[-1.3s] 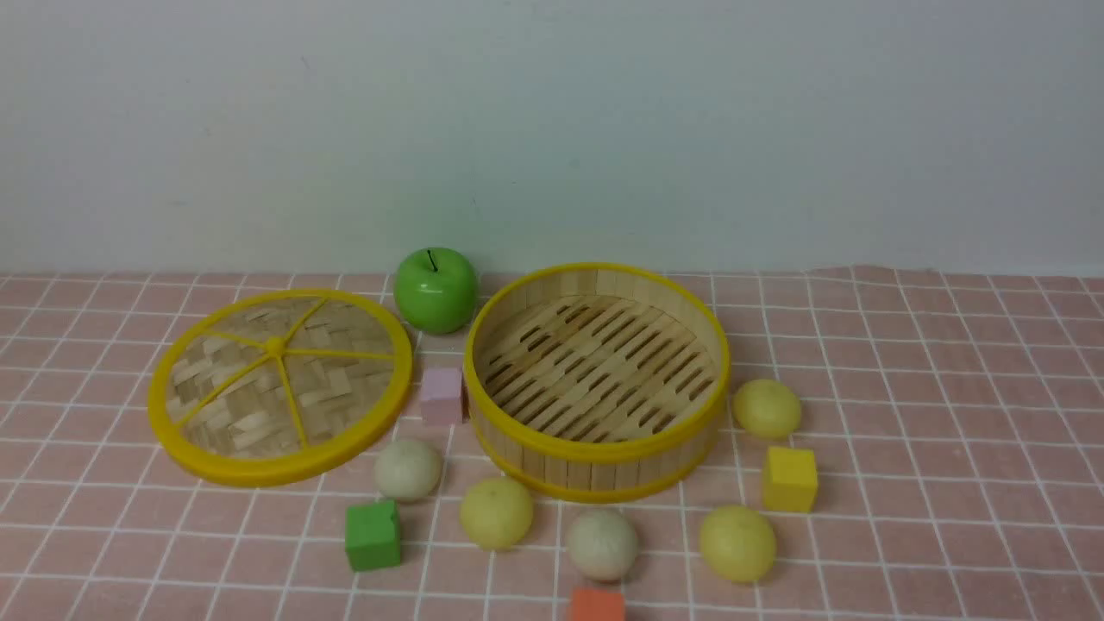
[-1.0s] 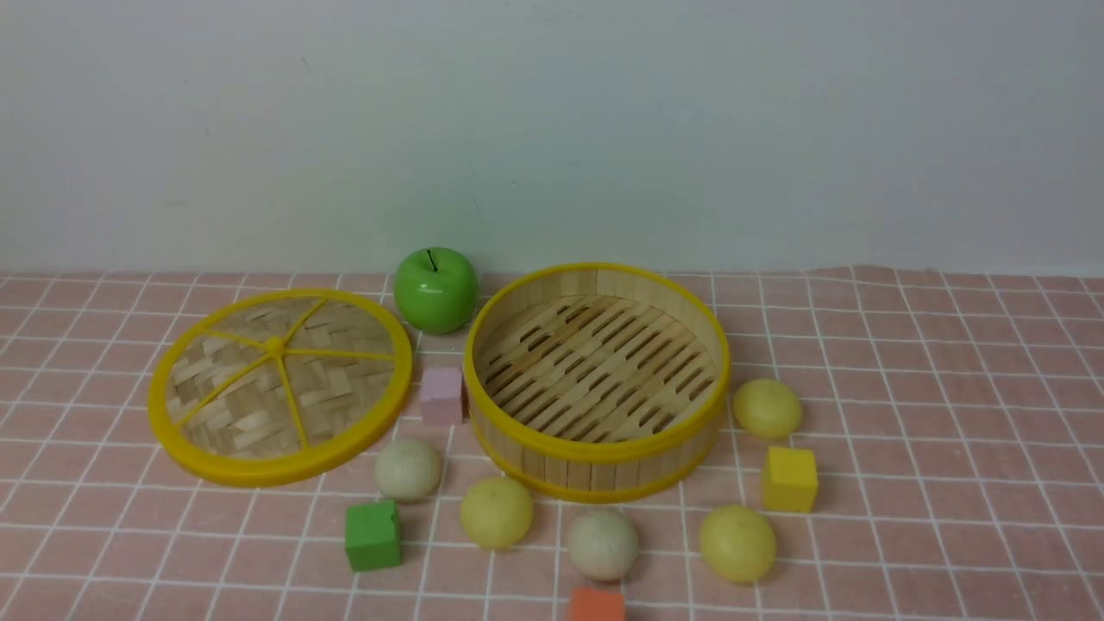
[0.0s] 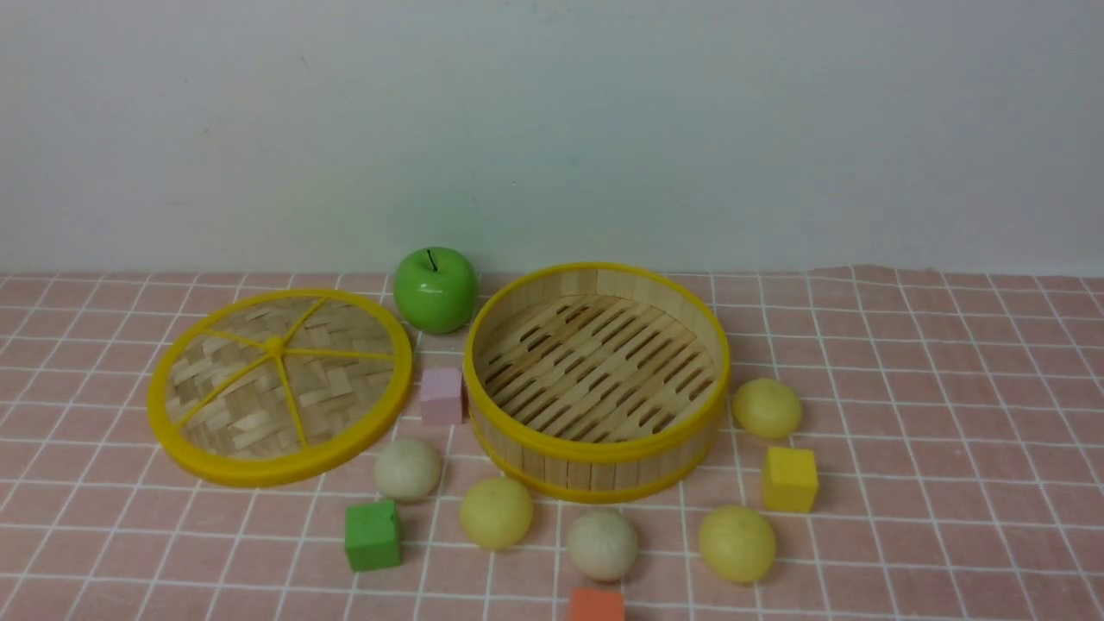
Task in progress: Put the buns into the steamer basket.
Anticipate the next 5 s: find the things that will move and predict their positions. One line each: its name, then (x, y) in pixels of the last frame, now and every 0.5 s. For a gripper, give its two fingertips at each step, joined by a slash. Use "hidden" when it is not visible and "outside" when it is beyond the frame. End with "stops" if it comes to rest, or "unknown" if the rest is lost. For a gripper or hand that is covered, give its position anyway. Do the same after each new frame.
white bun: (407, 469) (407, 469) (407, 469) (407, 469) (407, 469) (407, 469) (407, 469) (407, 469) (406, 474) (419, 438) (493, 363)
robot's left gripper: outside outside outside outside (263, 538)/(284, 537) (367, 462)/(368, 462) (389, 449)/(395, 450) (381, 421)/(422, 435) (387, 446)/(417, 456) (400, 462)/(401, 462) (502, 327)/(503, 327)

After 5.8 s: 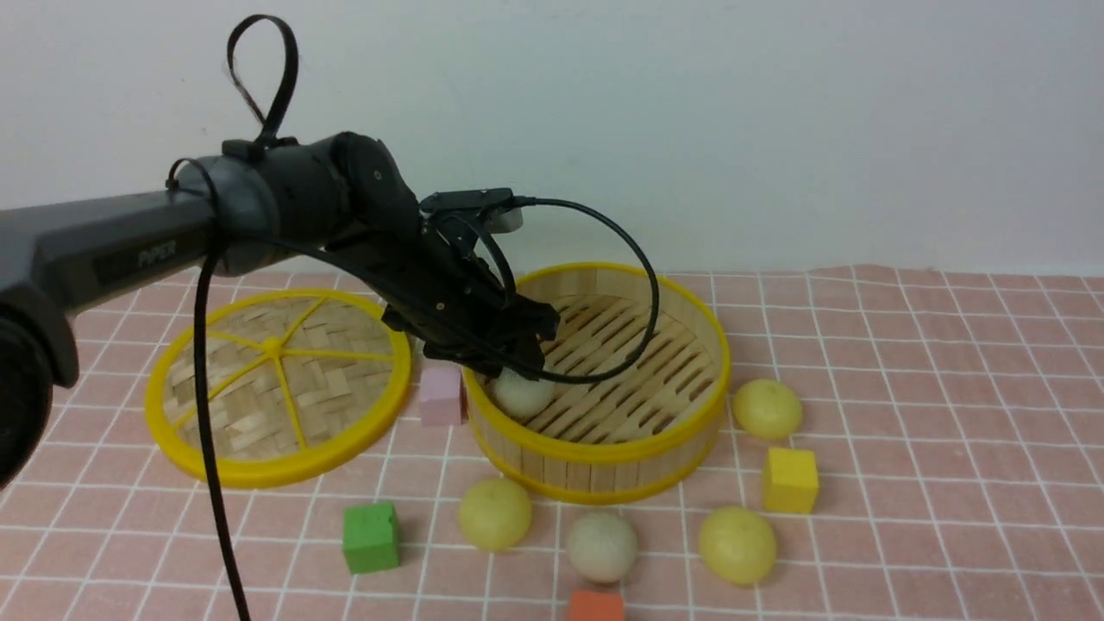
yellow bun: (495, 512) (495, 512) (495, 513) (493, 518) (507, 497) (603, 388) (602, 417) hidden hidden hidden hidden
white bun: (600, 543) (600, 543) (600, 543) (600, 543) (600, 543) (600, 543) (600, 543) (600, 543) (600, 543) (601, 548) (616, 487)
robot's left gripper: (503, 369)/(539, 372) (476, 407)/(476, 407) (469, 482)/(488, 490) (476, 490)/(512, 505) (483, 491)/(483, 491) (606, 375)/(607, 375) (591, 410)/(610, 418) (568, 390)/(593, 399) (606, 525)/(616, 535) (596, 503)/(628, 530) (599, 542)/(601, 543)

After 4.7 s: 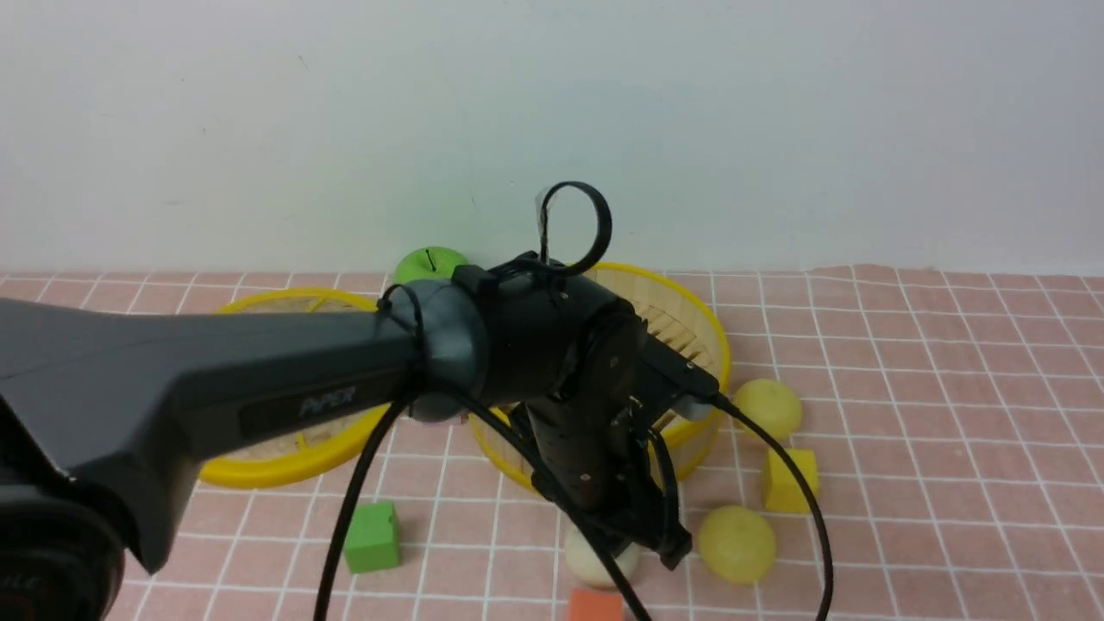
white bun: (602, 550) (625, 446) (611, 383) (572, 350) (541, 322) stops
robot's left gripper: (595, 518)/(625, 544) (622, 495)/(623, 496) (554, 286)/(556, 287) (547, 298)/(549, 299) (521, 278)/(558, 293) (400, 87)/(402, 88) (207, 364)/(207, 364) (136, 499)/(136, 499) stops
robot's right gripper: outside outside outside outside outside outside outside outside outside (1099, 569)/outside (845, 533)/(851, 530)

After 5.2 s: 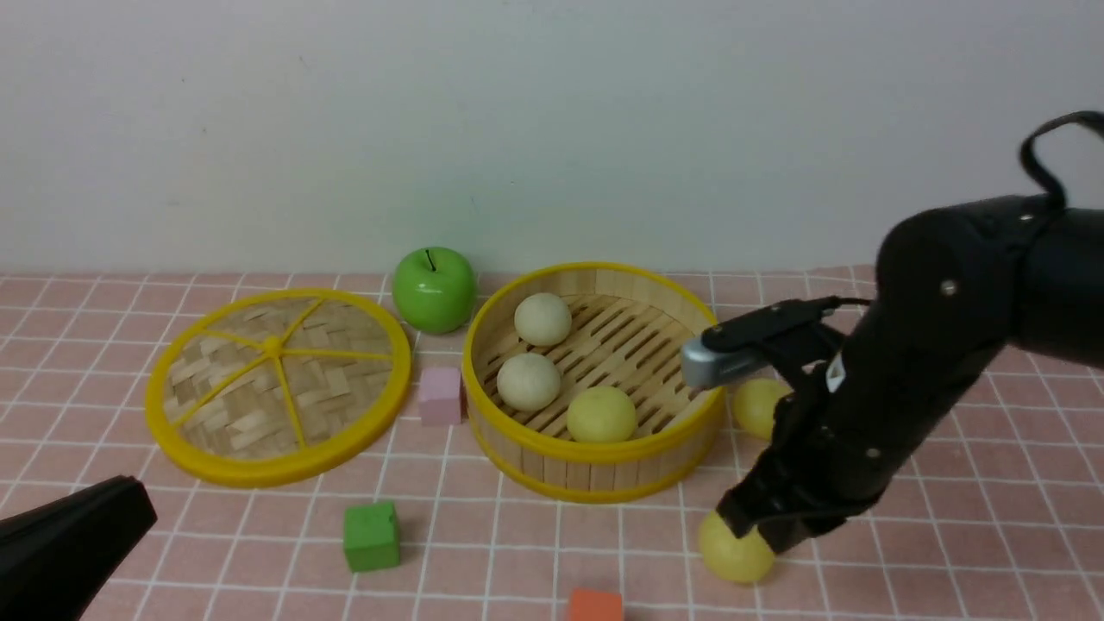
yellow bun: (737, 543) (737, 543) (751, 541) (730, 489) (684, 403) (665, 366) stops
yellow bun: (766, 409) hidden (766, 409) (766, 409) (766, 409) (766, 409) (763, 401) (751, 365) (738, 328) (715, 301) (651, 315)
robot's right gripper: (771, 539)/(778, 536) (700, 522)/(739, 506) (720, 531)/(730, 526) (659, 349)/(662, 348) (659, 348)/(663, 346) (645, 346)/(694, 328) (789, 369)/(847, 352) (748, 394)/(789, 387) (759, 398)/(769, 395) (687, 262)/(690, 262) (594, 315)/(602, 313)

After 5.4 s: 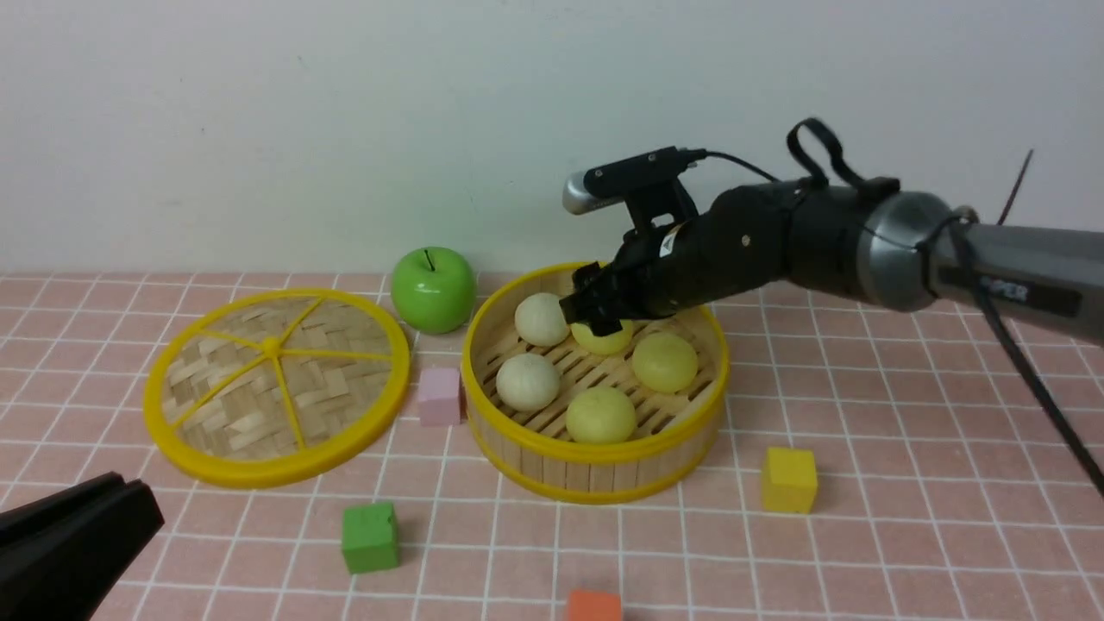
robot's left gripper: (124, 493)/(147, 503) (123, 493)/(148, 503) (123, 493)/(149, 504) (122, 492)/(150, 504) (121, 492)/(151, 505) (120, 492)/(153, 506) (119, 491)/(155, 506) (118, 491)/(156, 507) outside outside outside
robot's right gripper: (573, 308)/(626, 291) (813, 292)/(847, 279) (1050, 412)/(1050, 412) outside outside outside stops

